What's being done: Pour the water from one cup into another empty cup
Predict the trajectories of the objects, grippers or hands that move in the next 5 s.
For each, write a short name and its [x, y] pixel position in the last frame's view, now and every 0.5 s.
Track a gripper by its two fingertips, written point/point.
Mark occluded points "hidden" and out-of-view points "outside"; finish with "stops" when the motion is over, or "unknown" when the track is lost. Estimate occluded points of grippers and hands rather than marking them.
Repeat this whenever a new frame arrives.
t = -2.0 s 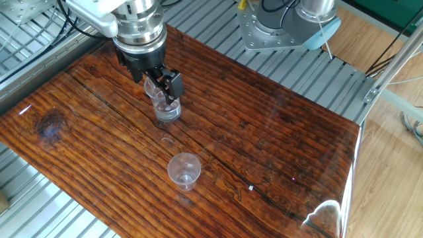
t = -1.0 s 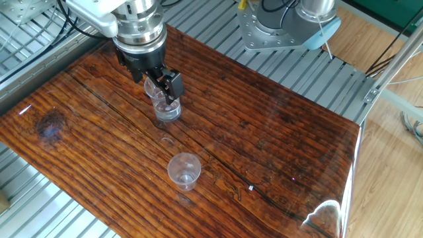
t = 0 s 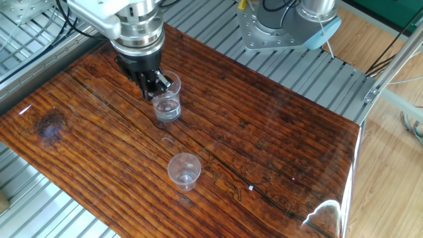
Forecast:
gripper: [151, 96]/[150, 95] [149, 96]/[148, 96] [146, 99]/[146, 99] [147, 102]/[146, 101] [157, 99]/[156, 99] [164, 94]/[163, 94] [155, 83]/[154, 83] [138, 83]/[132, 81] [142, 83]/[134, 79] [154, 84]/[144, 78] [157, 85]/[147, 79]

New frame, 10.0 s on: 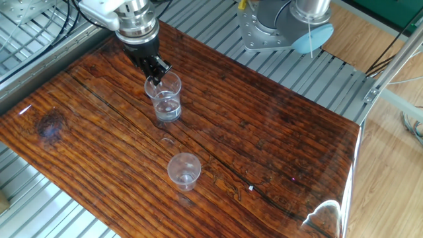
clear glass mug with handle: [164, 96] [165, 97] [164, 96] [164, 96] [165, 96] [166, 96] [163, 93] [165, 91] [167, 93] [158, 98] [149, 103]
gripper: [160, 83]/[152, 78] [161, 84]/[153, 80] [160, 83]/[153, 79] [159, 84]/[152, 80] [158, 84]/[154, 81] [155, 82]/[155, 82] [154, 81]/[154, 81] [155, 78]/[155, 78] [157, 78]/[157, 78] [154, 80]/[153, 80] [141, 86]/[140, 86]

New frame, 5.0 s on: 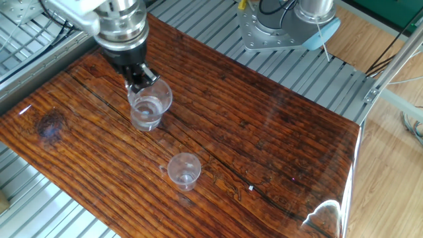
clear glass mug with handle: [149, 103] [143, 103] [137, 104] [128, 97] [126, 96] [127, 102] [128, 113] [131, 126] [130, 129] [129, 132] [134, 140]
gripper: [139, 88]/[139, 87] [130, 92]/[129, 92] [126, 89]/[126, 89] [117, 84]/[116, 84] [117, 83]/[116, 83] [116, 89]/[116, 88] [119, 101]/[118, 101] [121, 113]/[120, 112] [122, 117]/[122, 117] [118, 119]/[117, 118] [127, 127]/[127, 126]

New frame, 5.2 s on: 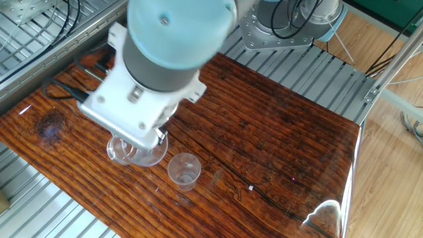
clear glass mug with handle: [136, 143] [136, 146] [137, 147] [139, 147] [142, 148] [143, 150] [142, 151] [140, 151] stops
gripper: [129, 131]/[128, 130] [130, 134]/[129, 134] [134, 136]/[133, 135] [138, 134]/[138, 133] [139, 134]/[138, 133] [139, 135]/[138, 135] [137, 136]/[137, 136] [136, 135]/[135, 135] stops

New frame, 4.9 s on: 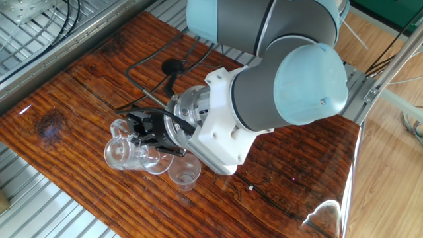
gripper: [134, 134]/[134, 134] [136, 135]/[135, 134] [137, 135]/[136, 134] [139, 135]/[138, 134] [140, 134]/[139, 134] [141, 134]/[140, 134] [140, 134]/[140, 133] [139, 134]/[139, 133] [140, 134]/[140, 133] stops

